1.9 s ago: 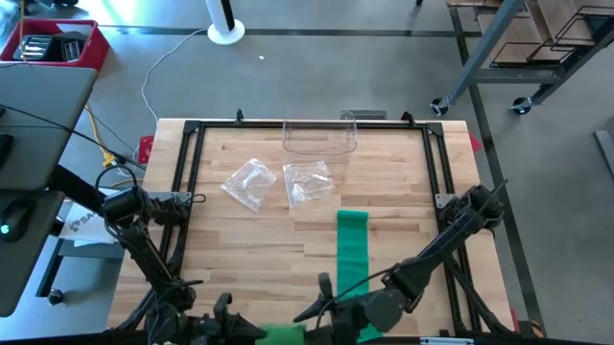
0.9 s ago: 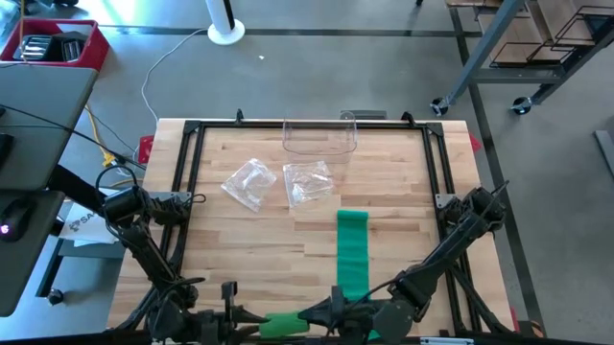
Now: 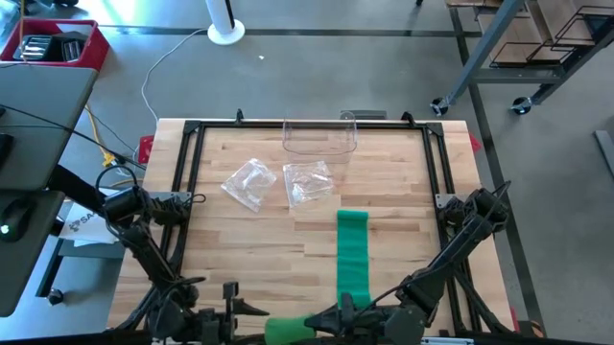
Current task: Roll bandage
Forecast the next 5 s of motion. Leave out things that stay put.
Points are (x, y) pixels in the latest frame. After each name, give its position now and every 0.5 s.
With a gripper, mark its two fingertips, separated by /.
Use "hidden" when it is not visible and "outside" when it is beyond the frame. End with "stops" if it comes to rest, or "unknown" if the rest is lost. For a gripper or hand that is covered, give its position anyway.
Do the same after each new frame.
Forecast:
robot's left gripper: (271, 315)/(271, 334) (274, 315)/(274, 332) (269, 322)/(269, 324) (266, 331)/(266, 333) (268, 322)/(269, 325) (262, 307)/(265, 320) (277, 312)/(278, 329) (278, 316)/(278, 330) (288, 318)/(288, 318) (287, 324)/(287, 324) (287, 321)/(287, 329)
robot's right gripper: (305, 323)/(305, 323) (304, 322)/(304, 322) (302, 318)/(301, 311) (299, 324)/(297, 309) (296, 312)/(296, 312) (304, 327)/(304, 327) (301, 329)/(301, 329) (301, 328)/(301, 328) (302, 329)/(302, 329) (306, 333)/(306, 333) (304, 328)/(304, 328)

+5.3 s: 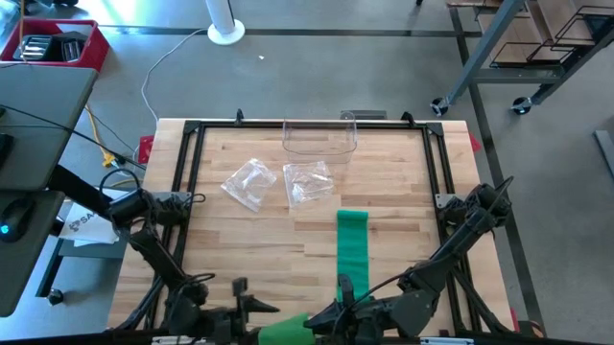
green bandage roll: (286, 333) (285, 332) (285, 331) (287, 333) (292, 334) (292, 334) (291, 334) (289, 316) (287, 298) (292, 280) (293, 270)
robot's left gripper: (278, 313)/(280, 328) (266, 316)/(268, 331) (280, 318)/(280, 331) (288, 321)/(288, 322) (297, 331)/(297, 331) (297, 339)/(297, 339) outside (288, 337)/outside (264, 308)/(263, 321) (275, 288)/(276, 300) (285, 280)/(287, 291)
robot's right gripper: (305, 329)/(305, 329) (303, 325)/(303, 325) (303, 326)/(303, 326) (307, 332)/(307, 332) (308, 325)/(308, 325) (307, 328)/(307, 328) (303, 319)/(303, 319) (305, 315)/(305, 315) (303, 298)/(303, 298) (303, 269)/(303, 269) (304, 273)/(304, 273)

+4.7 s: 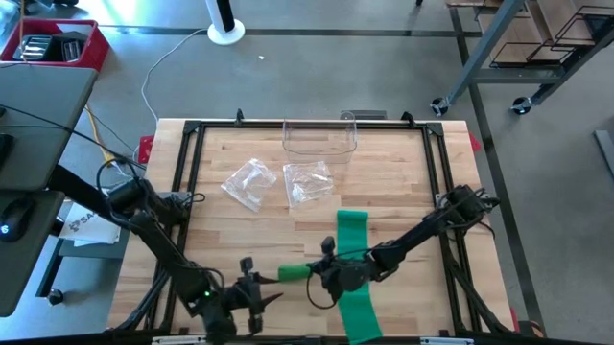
green bandage roll: (295, 272) (292, 269) (290, 266) (293, 269) (295, 272) (295, 274) (296, 274) (296, 274) (296, 273) (295, 276) (296, 287)
robot's left gripper: (281, 282)/(283, 293) (286, 280)/(288, 291) (285, 279)/(286, 289) (283, 279)/(284, 289) (286, 272)/(288, 282) (290, 281)/(291, 291) (282, 284)/(283, 294) (278, 282)/(279, 291) (272, 280)/(273, 290) stops
robot's right gripper: (307, 267)/(307, 267) (299, 274)/(299, 274) (301, 258)/(301, 256) (307, 273)/(304, 260) (316, 270)/(313, 257) (326, 292)/(322, 279) (296, 286)/(295, 272) (298, 285)/(297, 272) (295, 285)/(293, 274) (297, 284)/(296, 270) (317, 267)/(316, 253)

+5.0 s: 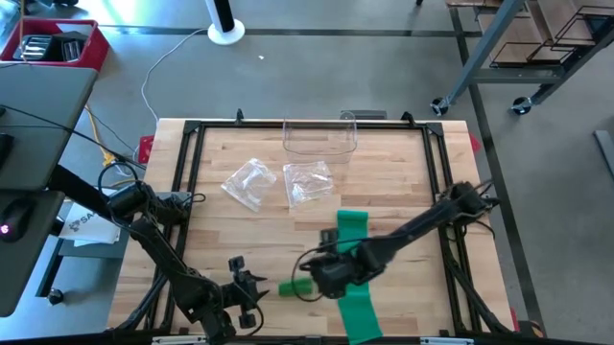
teal bandage strip: (354, 276) (354, 276) (354, 276) (354, 278) (354, 279) (353, 284) (352, 288) (350, 293) (348, 297) stops
robot's left gripper: (267, 279)/(270, 289) (270, 276)/(273, 287) (274, 276)/(277, 286) (274, 276)/(277, 286) (274, 276)/(277, 286) (274, 276)/(277, 286) (285, 269)/(288, 279) (303, 265)/(307, 276) (311, 264)/(315, 276) (310, 261)/(314, 272) (317, 257)/(321, 268)
robot's right gripper: (317, 267)/(316, 253) (351, 234)/(353, 221) (350, 223)/(353, 211) (346, 229)/(347, 216) (348, 221)/(350, 210) (351, 224)/(352, 216) (349, 228)/(349, 227) (339, 258)/(338, 256) (329, 268)/(328, 267) (329, 260)/(329, 259) (328, 262)/(328, 261)

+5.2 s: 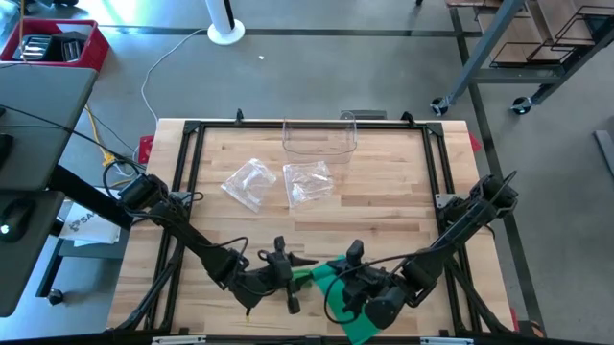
teal bandage strip: (347, 298) (338, 297) stops
robot's left gripper: (319, 260)/(322, 268) (303, 268)/(303, 269) (306, 270)/(306, 270) (310, 271)/(310, 271) (307, 270)/(307, 270) (307, 271)/(307, 271) (307, 271)/(307, 271) (307, 282)/(307, 286) (311, 274)/(311, 278) (312, 279)/(311, 283) (310, 280)/(310, 280)
robot's right gripper: (328, 268)/(327, 265) (340, 287)/(337, 271) (347, 282)/(347, 267) (352, 293)/(354, 275) (340, 300)/(341, 282) (333, 295)/(334, 278) (327, 289)/(328, 276) (333, 286)/(333, 286) stops

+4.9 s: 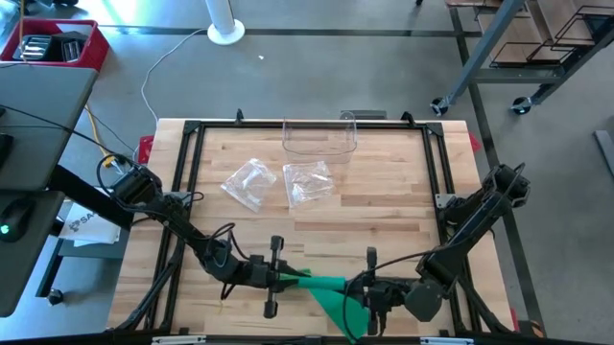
teal bandage strip: (339, 301) (333, 295) (333, 290) (334, 284) (336, 278) (342, 265) (348, 253) (356, 229) (345, 229) (326, 260) (309, 282)
robot's left gripper: (310, 280)/(310, 280) (302, 268)/(302, 268) (302, 249)/(302, 249) (305, 229)/(305, 229) (304, 223)/(304, 223) (308, 235)/(308, 235) (306, 250)/(306, 250) (301, 272)/(301, 272) (303, 295)/(303, 295) (293, 328)/(293, 328) outside
robot's right gripper: (334, 289)/(334, 289) (347, 285)/(347, 274) (359, 327)/(355, 316) (357, 327)/(353, 318) (367, 336)/(367, 336) (389, 320)/(389, 320) (393, 248)/(393, 248) (396, 173)/(396, 173) (381, 145)/(381, 145) (356, 163)/(356, 163) (313, 222)/(313, 222)

